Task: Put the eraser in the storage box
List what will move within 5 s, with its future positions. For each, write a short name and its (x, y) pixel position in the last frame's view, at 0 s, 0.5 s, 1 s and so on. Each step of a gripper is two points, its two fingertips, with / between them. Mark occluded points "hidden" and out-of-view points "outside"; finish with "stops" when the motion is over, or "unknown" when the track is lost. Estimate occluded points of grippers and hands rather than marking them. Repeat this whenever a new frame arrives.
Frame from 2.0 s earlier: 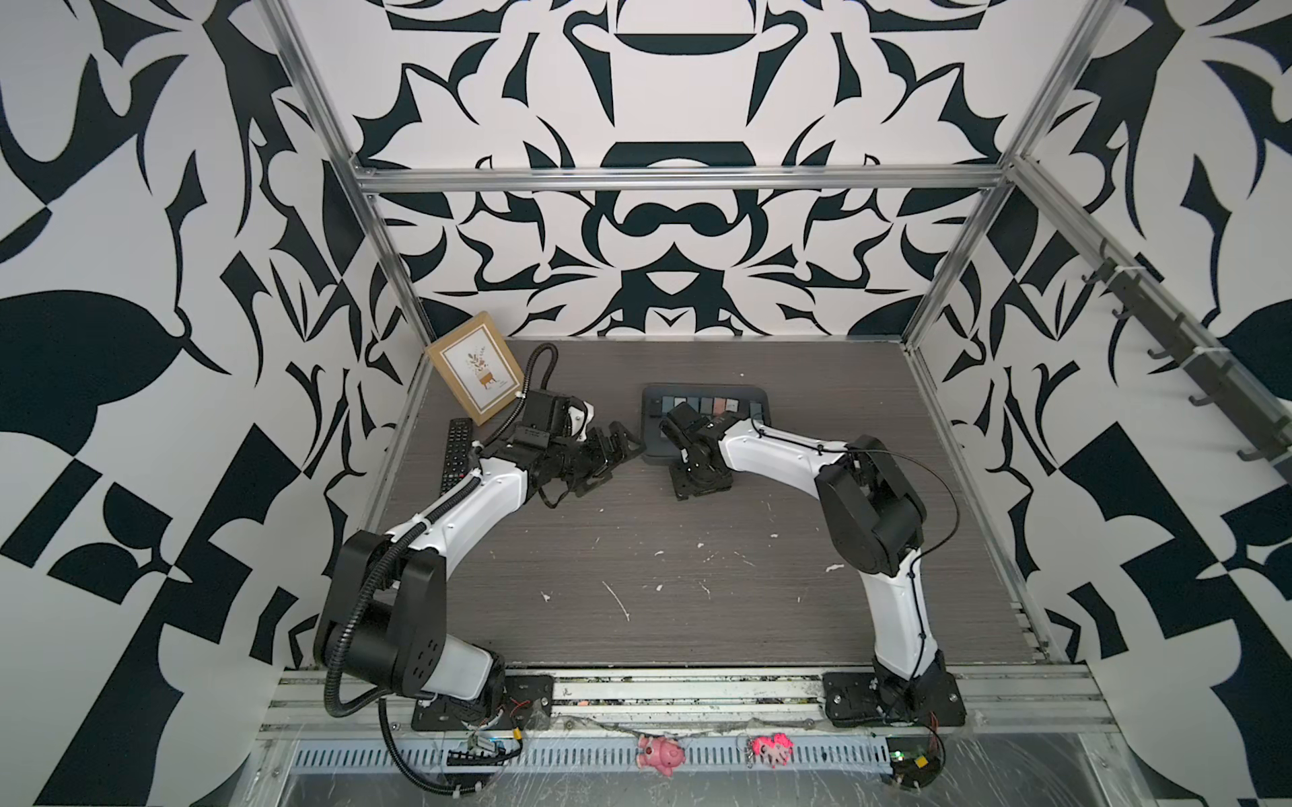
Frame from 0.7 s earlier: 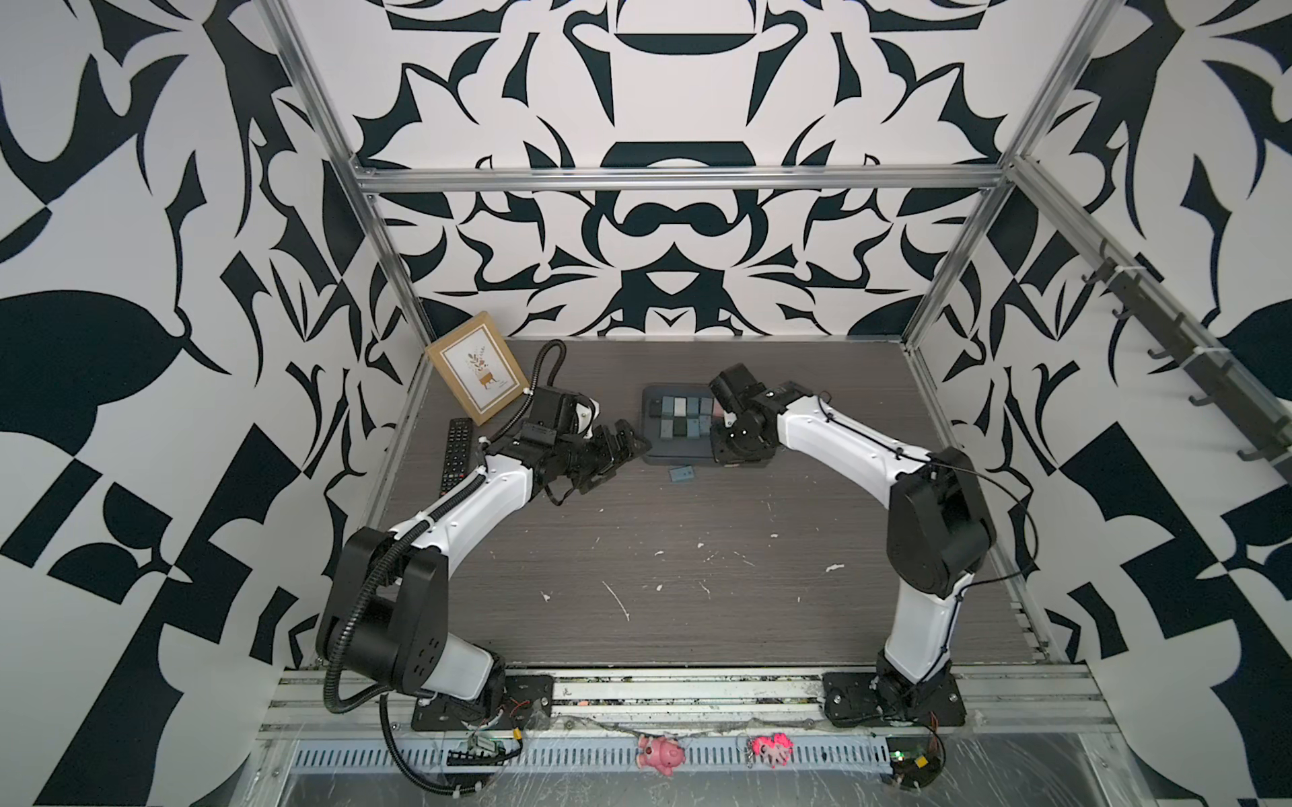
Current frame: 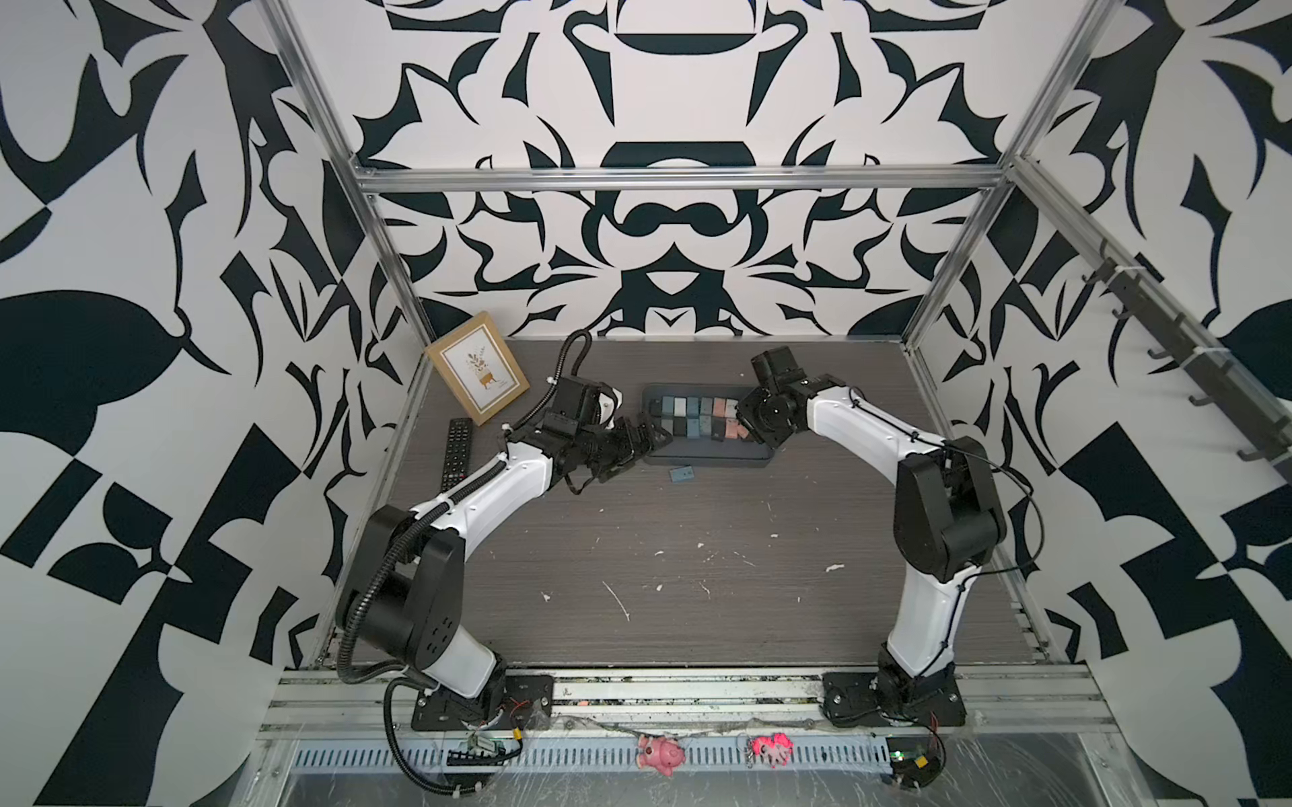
robot's left gripper: (635, 461)/(671, 439) (641, 460)/(675, 439) (643, 462)/(677, 442) (643, 462)/(677, 442) (642, 462)/(677, 443) (639, 466)/(675, 447) (635, 474)/(673, 455) (636, 488)/(676, 471) (638, 503)/(678, 484) (643, 511)/(683, 491) (651, 486)/(693, 474)
robot's right gripper: (742, 422)/(749, 430) (735, 440)/(739, 449) (737, 448)/(739, 457) (738, 446)/(741, 460) (738, 442)/(743, 460) (738, 429)/(746, 453) (742, 378)/(762, 420) (732, 423)/(771, 451) (694, 483)/(737, 497) (683, 463)/(725, 475) (689, 448)/(730, 462)

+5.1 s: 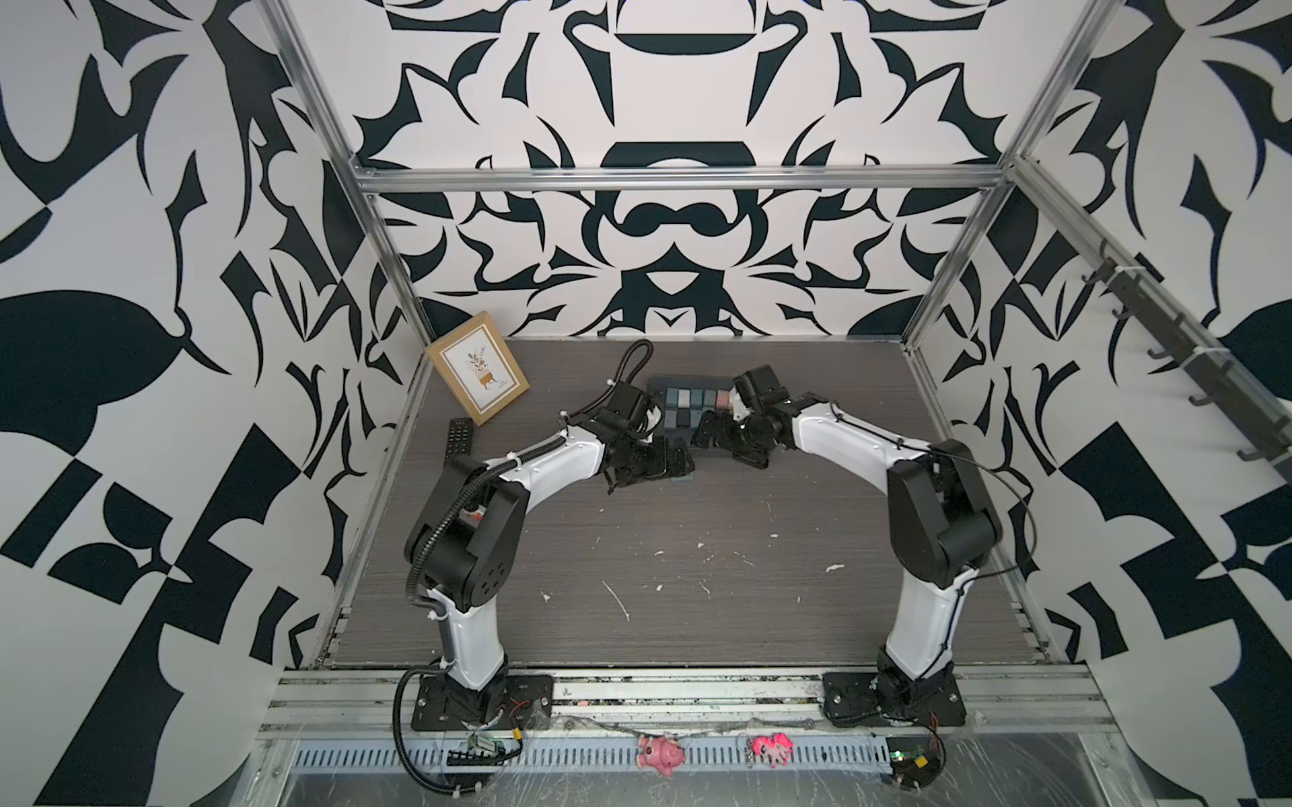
robot's left gripper: (650, 476)/(693, 468) (673, 450)/(712, 472) (670, 462)/(697, 489) (677, 466)/(693, 483) (674, 467)/(682, 474) (671, 459)/(678, 467) (689, 402)/(695, 411) (694, 417)/(699, 426) (693, 423)/(698, 432) (688, 433)/(693, 443) (686, 430)/(694, 443)
robot's right gripper: (694, 440)/(735, 456) (789, 430)/(825, 459) stops

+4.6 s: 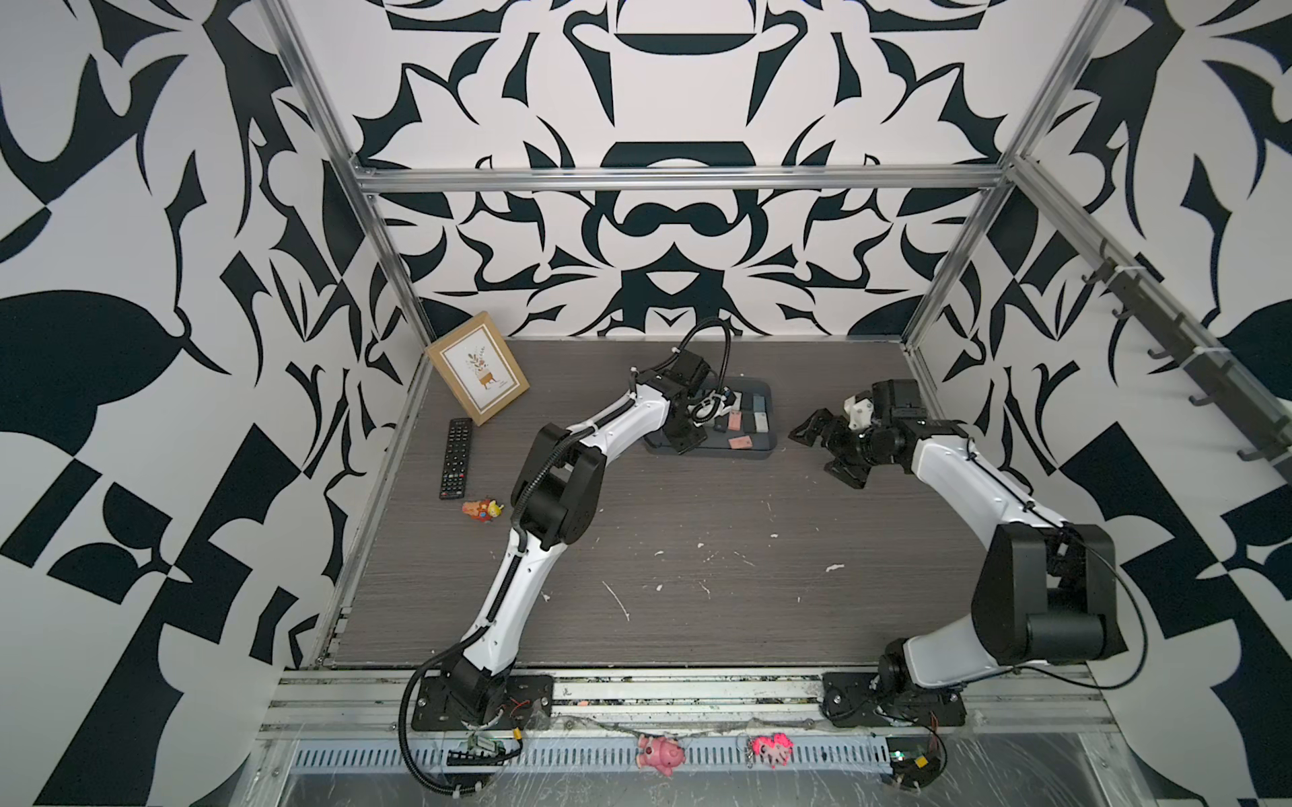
robot's left gripper: (687, 433)/(693, 443) (685, 430)/(693, 443) (681, 418)/(697, 438) (647, 361)/(685, 384) (516, 379)/(564, 376) (450, 456)/(502, 443) (464, 454)/(513, 442) (485, 465)/(534, 460) stops
robot's right gripper: (791, 435)/(823, 467) (790, 436)/(822, 468) (790, 431)/(823, 462) (797, 410)/(833, 439) (826, 417)/(873, 434) (833, 468)/(883, 479) (821, 473)/(869, 478) (819, 460)/(868, 464) (815, 463)/(864, 465) stops

